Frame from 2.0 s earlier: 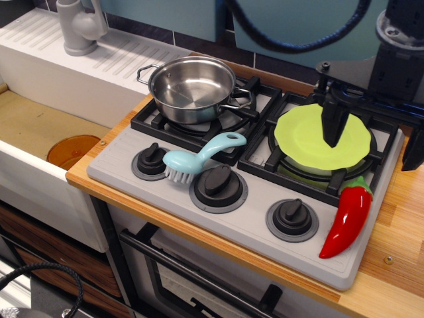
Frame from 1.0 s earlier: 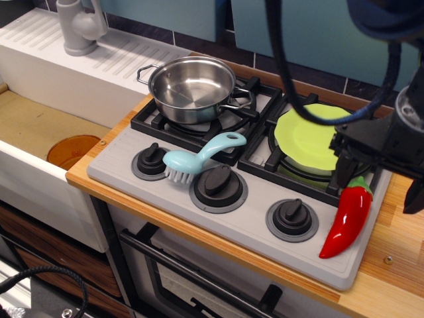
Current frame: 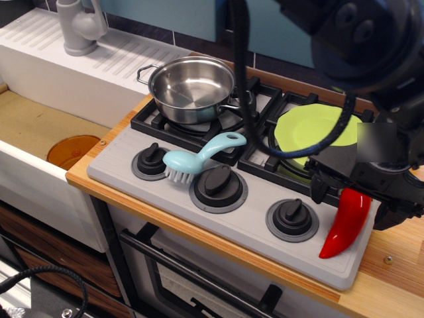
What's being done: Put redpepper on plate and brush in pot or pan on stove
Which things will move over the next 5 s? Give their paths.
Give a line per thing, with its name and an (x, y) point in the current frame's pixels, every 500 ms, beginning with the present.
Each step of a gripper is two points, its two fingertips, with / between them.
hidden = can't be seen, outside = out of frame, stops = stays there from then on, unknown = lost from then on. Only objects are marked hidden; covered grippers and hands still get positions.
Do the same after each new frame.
red pepper: (348, 217) (348, 217) (348, 217) (355, 216) (360, 206) (351, 154) (330, 115) (328, 124) (327, 129) stops
black robot gripper: (316, 202)/(378, 229) (314, 212)/(375, 236) (323, 219)/(372, 238) (334, 219)/(373, 235) (337, 209)/(378, 227) (329, 158)/(369, 175) (312, 119)/(347, 133) (307, 131)/(355, 151) (309, 118)/(367, 143) (297, 109)/(354, 133) (285, 101)/(341, 124)

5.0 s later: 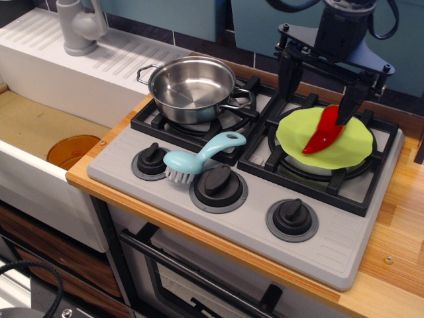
light blue dish brush: (200, 156) (200, 156) (200, 156) (200, 156) (200, 156) (199, 156) (197, 155) (195, 154) (184, 154) (179, 137) (178, 111)
steel pot: (193, 90) (193, 90) (193, 90) (193, 90) (193, 90) (193, 88) (193, 85) (193, 81) stops
black robot gripper: (285, 101)/(341, 124) (255, 83)/(307, 109) (207, 73)/(256, 100) (192, 95)/(242, 120) (186, 120)/(236, 142) (186, 125)/(234, 145) (184, 130)/(230, 148) (182, 136)/(226, 152) (192, 142)/(218, 152) (197, 128)/(214, 136) (199, 101)/(215, 108)

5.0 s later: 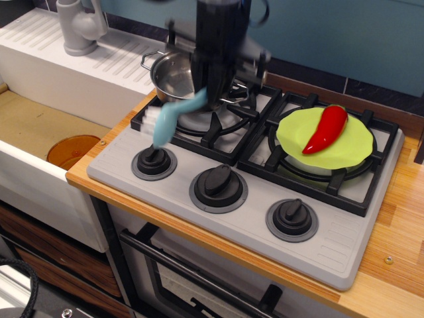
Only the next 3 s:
light blue dish brush: (178, 111) (203, 48) (219, 27) (213, 27) (201, 53) (210, 56) (218, 60)
black robot gripper: (199, 101)/(215, 108) (224, 37)/(238, 43) (238, 18)/(253, 23) (233, 19)/(247, 24) (223, 42)/(238, 48) (211, 36)/(239, 47) (198, 30)/(240, 47)

